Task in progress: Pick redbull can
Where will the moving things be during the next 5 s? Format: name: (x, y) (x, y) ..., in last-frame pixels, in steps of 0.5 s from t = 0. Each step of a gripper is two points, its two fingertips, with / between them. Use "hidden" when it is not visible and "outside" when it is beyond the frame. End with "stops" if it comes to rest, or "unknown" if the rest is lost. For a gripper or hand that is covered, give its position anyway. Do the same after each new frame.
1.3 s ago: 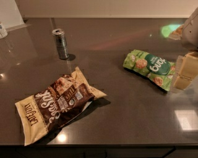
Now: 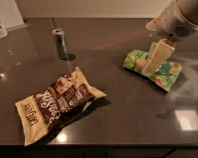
silver Red Bull can: (61, 44) (61, 44) (61, 44) (61, 44) (61, 44) (61, 44) (61, 44) (61, 44) (63, 42) (66, 38) (68, 34)
robot gripper: (145, 74)/(147, 27) (127, 63)/(133, 22) (107, 56)/(117, 19) (90, 51)/(103, 18) (74, 46)/(89, 18) (62, 44)/(79, 18) (52, 46)/(68, 20) (51, 46)/(67, 22) (54, 42)/(67, 22) (59, 36)/(67, 21) (63, 30)/(68, 20)

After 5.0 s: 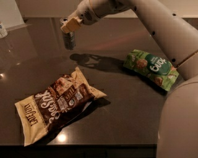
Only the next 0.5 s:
silver Red Bull can: (68, 34) (73, 25)
robot gripper: (63, 30)/(68, 20) (68, 21)/(73, 10)

